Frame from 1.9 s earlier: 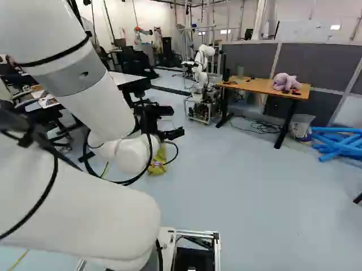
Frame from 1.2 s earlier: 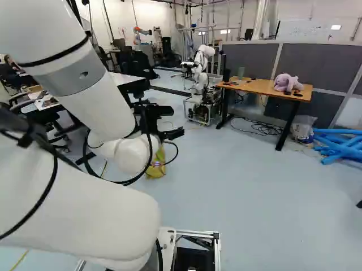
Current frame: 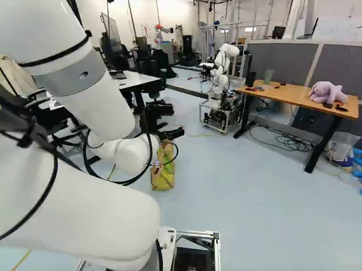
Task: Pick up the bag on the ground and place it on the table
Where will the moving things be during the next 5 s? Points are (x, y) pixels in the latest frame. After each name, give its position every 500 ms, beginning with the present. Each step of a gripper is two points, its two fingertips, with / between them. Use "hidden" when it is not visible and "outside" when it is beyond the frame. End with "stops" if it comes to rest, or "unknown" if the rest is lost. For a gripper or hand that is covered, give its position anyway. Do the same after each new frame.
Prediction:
yellow and tan tote bag: (163, 167) (169, 171) (168, 177) (168, 180) stops
black robot gripper: (141, 130)/(183, 131) (141, 130)/(183, 131) (141, 130)/(183, 131) (142, 128)/(184, 129) (144, 125)/(184, 126) (146, 121)/(184, 123) (148, 123)/(183, 124) (150, 126)/(182, 128) (151, 131)/(181, 133) (151, 136)/(180, 138) (151, 140)/(178, 142)

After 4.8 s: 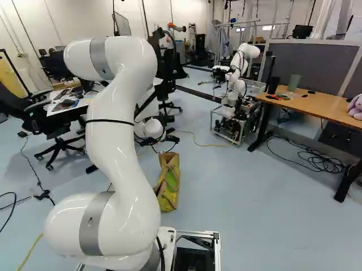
black robot gripper: (151, 138)/(179, 141) (152, 143)/(178, 145) (153, 147)/(178, 150) (154, 152)/(178, 154) (155, 156)/(178, 158) (156, 160)/(178, 163) (157, 164)/(178, 167) (158, 167)/(178, 169) (159, 170)/(179, 172) (162, 174)/(177, 176) (167, 176)/(172, 177)

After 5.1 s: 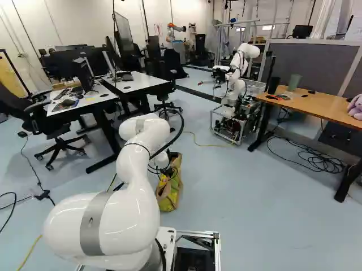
yellow and tan tote bag: (169, 183) (169, 182) (169, 181) (169, 180) (168, 177) (168, 177) (167, 176) (167, 176) (167, 176) (167, 172) (167, 168)
black robot gripper: (169, 177)/(171, 177) (168, 175)/(171, 175) (168, 173)/(170, 174) (168, 171)/(170, 172) (167, 169)/(170, 170) (167, 168)/(169, 168) (166, 166)/(169, 167) (166, 165)/(168, 165) (166, 163)/(169, 164) (167, 160)/(169, 161) (167, 156)/(170, 157)

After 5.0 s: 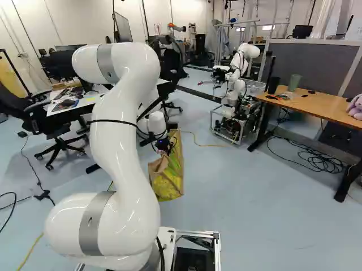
yellow and tan tote bag: (167, 168) (168, 164) (169, 160) (170, 156) (171, 154) (171, 152) (170, 149) (169, 147) (168, 145) (167, 142) (165, 138)
black robot gripper: (167, 156)/(170, 157) (168, 152)/(171, 153) (169, 148)/(172, 149) (170, 145)/(173, 145) (171, 142)/(174, 142) (172, 139)/(174, 139) (172, 136)/(174, 136) (172, 133)/(174, 133) (171, 129)/(173, 130) (170, 125)/(173, 125) (169, 120)/(172, 120)

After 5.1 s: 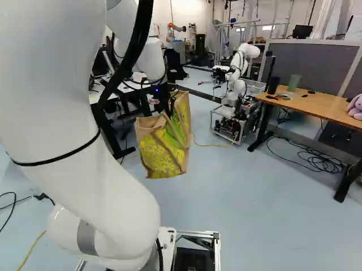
yellow and tan tote bag: (165, 138) (162, 135) (160, 131) (159, 127) (158, 125) (157, 123) stops
black robot gripper: (169, 119)/(171, 119) (167, 114)/(170, 114) (166, 109)/(169, 109) (166, 104)/(169, 104) (165, 102)/(168, 102) (165, 99)/(168, 99) stops

